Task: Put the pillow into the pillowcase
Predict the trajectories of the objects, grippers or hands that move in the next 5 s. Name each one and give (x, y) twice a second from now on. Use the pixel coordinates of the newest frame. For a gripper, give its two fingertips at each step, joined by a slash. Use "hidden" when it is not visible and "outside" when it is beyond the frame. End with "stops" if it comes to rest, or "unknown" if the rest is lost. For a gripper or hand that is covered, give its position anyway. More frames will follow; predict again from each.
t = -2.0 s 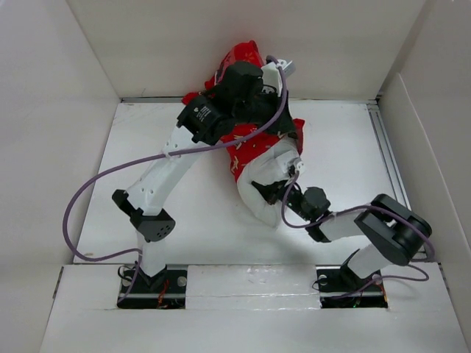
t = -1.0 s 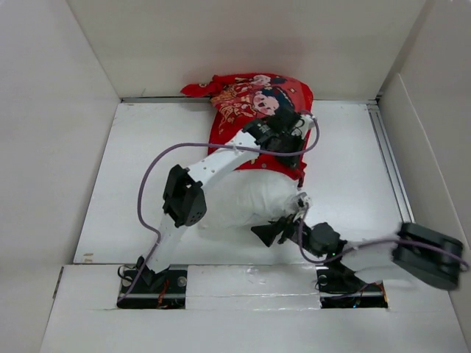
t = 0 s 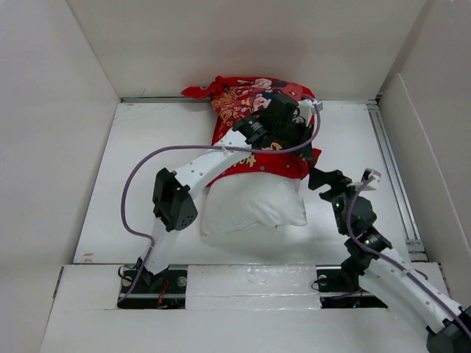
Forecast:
white pillow: (257, 170) (255, 171) (256, 171) (273, 176) (277, 176) (276, 176) (271, 175) (266, 159) (260, 83) (255, 71) (243, 79)
red printed pillowcase: (260, 128) (260, 129) (261, 130) (272, 134) (273, 135) (272, 135) (269, 134) (260, 124) (251, 121) (253, 144) (255, 142)
robot's left gripper: (312, 155)/(313, 155) (315, 158)/(316, 158) (289, 138)/(314, 148) (206, 184)/(231, 175) (210, 206)/(233, 199) (224, 191)/(235, 189) (223, 182)/(224, 182) (212, 160)/(213, 160) (199, 43)/(201, 42) (184, 47)/(186, 47) (141, 48)/(144, 47)
robot's right gripper: (310, 168)/(328, 175) (303, 160)/(319, 161) (316, 152)/(316, 152) (345, 169)/(345, 169) (330, 175)/(330, 175) (325, 173)/(325, 173) (325, 174)/(325, 174) (320, 155)/(320, 155) (344, 86)/(344, 86) (360, 52)/(360, 52) (384, 77)/(384, 77)

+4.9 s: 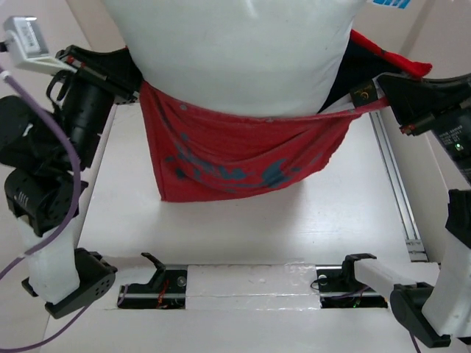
white pillow: (239, 74) (263, 107) (333, 140) (325, 142) (317, 143) (324, 143) (330, 143) (326, 128) (271, 90) (257, 85) (276, 102)
red printed pillowcase: (250, 136) (280, 173) (349, 191) (344, 192) (340, 193) (341, 193) (344, 195) (334, 187) (272, 148) (256, 138) (276, 154)
robot's left gripper: (141, 43)/(143, 42) (167, 42)/(168, 42) (186, 104)/(213, 95) (234, 139)/(256, 136) (233, 128)/(251, 126) (260, 133)/(268, 128) (275, 138)/(277, 136) (273, 114)/(274, 113) (189, 28)/(190, 28) (170, 26)/(171, 26) (178, 39)/(179, 39)
robot's right gripper: (384, 71)/(384, 71) (364, 81)/(364, 81) (357, 94)/(357, 94) (345, 102)/(345, 102) (348, 103)/(348, 103) (348, 108)/(348, 108) (351, 109)/(351, 109) (349, 122)/(349, 122) (380, 63)/(380, 63) (372, 22)/(372, 22) (379, 31)/(379, 31)

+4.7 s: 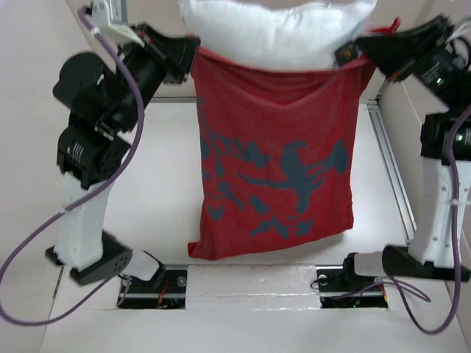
white pillow: (276, 99) (276, 103) (273, 107) (263, 102) (268, 78) (253, 63) (268, 124) (257, 120) (252, 88) (253, 98) (251, 122)
red printed pillowcase: (276, 151) (276, 157) (273, 160) (262, 144) (269, 109) (252, 90) (268, 157) (257, 154) (250, 115) (255, 126) (250, 149)
robot's left gripper: (192, 35)/(193, 35) (184, 42)/(185, 42) (169, 72)/(171, 72) (175, 5)/(176, 5) (192, 9)/(192, 8) outside (130, 8)/(130, 9) (147, 6)/(147, 6) (140, 17)/(141, 17) (132, 37)/(133, 37) outside
robot's right gripper: (362, 36)/(362, 36) (363, 47)/(363, 47) (368, 62)/(368, 62) (362, 19)/(362, 19) outside outside (399, 8)/(399, 8) (378, 20)/(378, 20) (356, 25)/(356, 25) (353, 35)/(353, 35) (363, 13)/(363, 13)

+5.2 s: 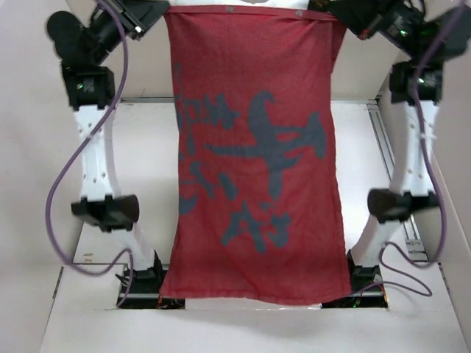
white pillow: (254, 125) (244, 55) (225, 149) (213, 206) (211, 205) (200, 169) (195, 154) stops
red printed pillowcase: (255, 158) (244, 68) (220, 140) (204, 184) (201, 182) (193, 153) (190, 141) stops
robot's left gripper: (163, 0)/outside outside (169, 163)/(186, 170) (173, 192)/(193, 198) (184, 201)/(200, 206) (176, 160)/(199, 155) (187, 110)/(218, 107) (202, 169)/(227, 177) (196, 164)/(223, 169) (183, 154)/(212, 158) (186, 163)/(212, 167)
robot's right gripper: (332, 1)/(332, 1) outside (302, 159)/(312, 142) (263, 219)/(272, 200) (238, 226)/(256, 211) (244, 164)/(269, 160) (262, 175)/(286, 170) (288, 176)/(312, 175) (278, 188)/(300, 184) (264, 196)/(284, 189) (261, 196)/(281, 188)

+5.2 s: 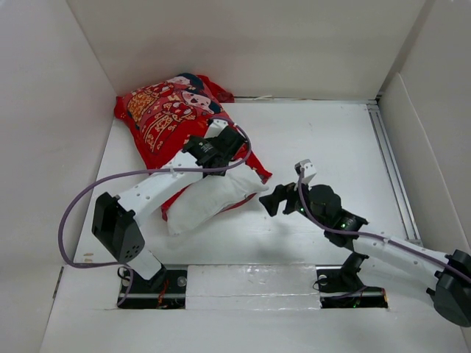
white pillow: (193, 156) (193, 155) (190, 143) (213, 145) (182, 149) (187, 169) (186, 173) (186, 173) (193, 174) (209, 170) (224, 165)
red printed pillowcase: (189, 143) (189, 143) (190, 140) (202, 140) (182, 149) (183, 168) (183, 173) (183, 173) (191, 173) (203, 168) (213, 161)
robot's left gripper: (191, 164)/(210, 167) (203, 155)/(205, 155) (227, 155)/(228, 155) (231, 161)/(232, 162) (251, 183)/(252, 184) (260, 186)/(265, 187) (267, 187)/(294, 197) (233, 185)/(263, 190) (251, 191)/(261, 193) (290, 180)/(291, 181) (282, 151)/(283, 151)
robot's right gripper: (259, 198)/(279, 189) (235, 216)/(252, 200) (219, 179)/(219, 179) (244, 137)/(244, 137) (237, 160)/(237, 160) (256, 179)/(275, 178) (293, 162)/(312, 167) (274, 138)/(286, 137) (290, 133)/(290, 133) (316, 135)/(317, 135) (311, 156)/(331, 158)

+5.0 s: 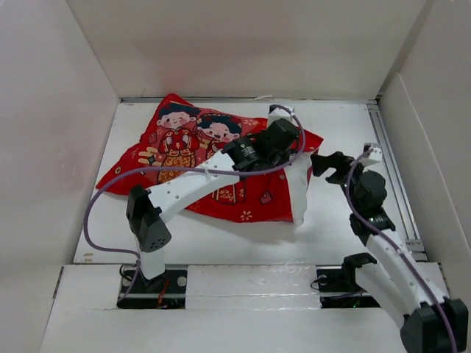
white pillow: (224, 165) (219, 158) (208, 149) (194, 162) (187, 171) (187, 173) (188, 173) (188, 173) (188, 173) (189, 172) (218, 164)
red printed pillowcase: (213, 162) (211, 155) (206, 148) (195, 163) (188, 171) (188, 173) (190, 174) (190, 174) (190, 174) (191, 173) (220, 164)
robot's left gripper: (284, 155)/(285, 155) (290, 147)/(291, 147) (311, 142)/(313, 142) (324, 162)/(325, 163) (277, 178)/(278, 178) (291, 170)/(315, 172) (286, 203)/(316, 212) (239, 195)/(269, 200) (235, 208)/(264, 214) stops
robot's right gripper: (312, 155)/(332, 159) (283, 172)/(297, 172) (259, 149)/(260, 149) (246, 152)/(247, 152) (255, 182)/(269, 182) (297, 170)/(316, 171) (311, 138)/(327, 141) (269, 131)/(275, 131) (294, 122)/(294, 122) (278, 135)/(288, 135) (279, 134)/(279, 134)

